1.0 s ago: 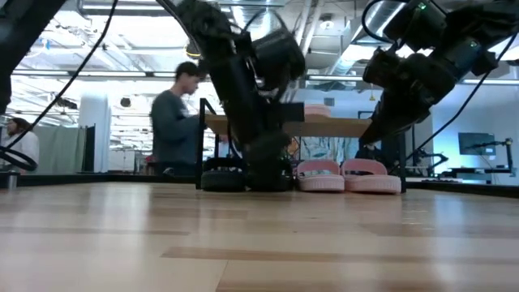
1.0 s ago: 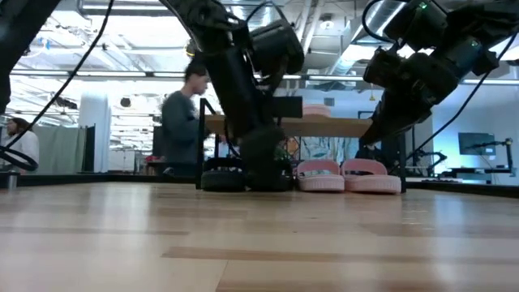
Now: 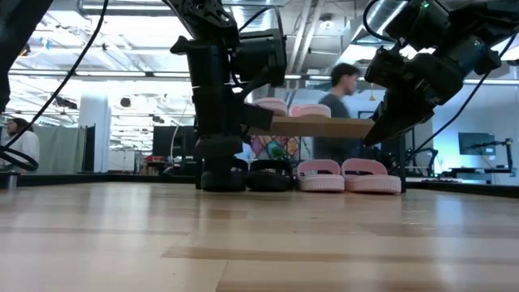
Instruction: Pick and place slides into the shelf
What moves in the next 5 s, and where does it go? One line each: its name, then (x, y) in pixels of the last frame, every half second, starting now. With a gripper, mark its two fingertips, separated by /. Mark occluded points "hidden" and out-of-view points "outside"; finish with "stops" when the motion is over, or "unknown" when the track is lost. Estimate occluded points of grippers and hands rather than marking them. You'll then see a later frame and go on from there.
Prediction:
robot's left gripper: (225, 187)/(225, 187) (223, 185)/(223, 185) (227, 187)/(227, 187) (245, 51)/(245, 51) outside outside outside (129, 11)/(129, 11) (138, 42)/(138, 42) (138, 34)/(138, 34) (140, 42)/(140, 42)
robot's right gripper: (364, 145)/(364, 145) (364, 145)/(364, 145) (364, 145)/(364, 145) (351, 112)/(351, 112) outside outside (378, 8)/(378, 8) (378, 34)/(377, 34) (383, 50)/(383, 50) (396, 37)/(396, 37) (408, 45)/(408, 45)

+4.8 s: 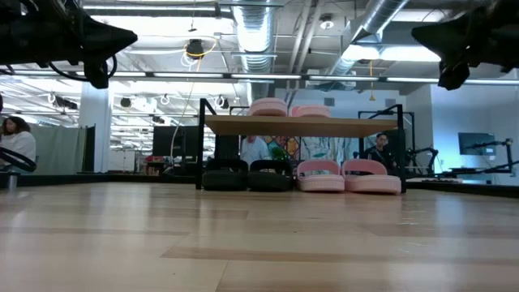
robot's left gripper: (138, 36)/(138, 36) (141, 51)/(141, 51) (141, 83)/(141, 83) (130, 61)/(130, 61) (127, 72)/(127, 72) stops
robot's right gripper: (409, 35)/(409, 35) (409, 50)/(409, 50) (400, 77)/(400, 77) (398, 82)/(398, 82) stops

